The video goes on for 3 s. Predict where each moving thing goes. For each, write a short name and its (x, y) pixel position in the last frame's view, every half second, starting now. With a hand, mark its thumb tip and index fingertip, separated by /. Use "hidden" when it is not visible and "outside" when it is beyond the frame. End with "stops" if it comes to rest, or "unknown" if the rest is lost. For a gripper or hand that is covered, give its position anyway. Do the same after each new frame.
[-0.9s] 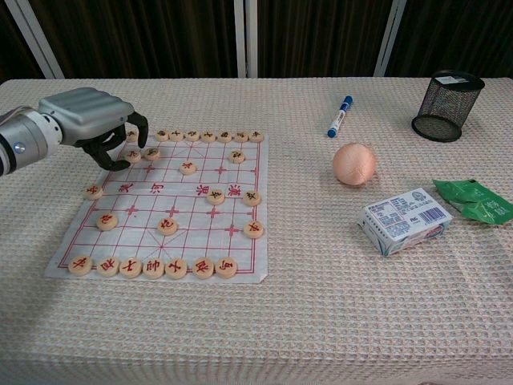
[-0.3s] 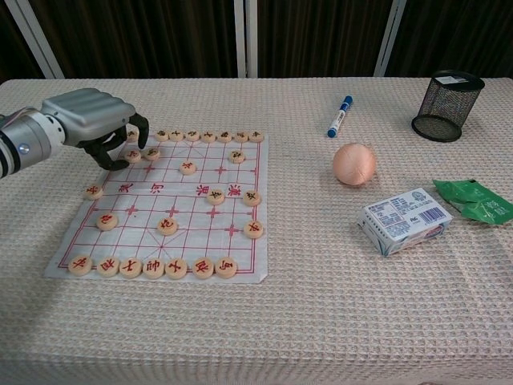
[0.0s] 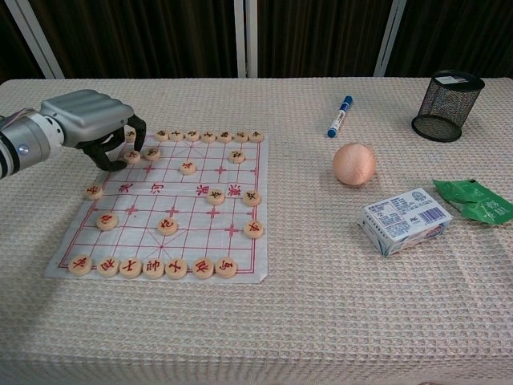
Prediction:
round wooden xiangqi piece with red character: (132, 156) (131, 156) (144, 148) (148, 149) stops
grey robot hand with black fingers: (125, 164)/(137, 150) (126, 164)/(137, 149) (139, 155)/(150, 141) (142, 156)/(154, 142) (145, 156)/(159, 140) (108, 133)/(117, 108) outside

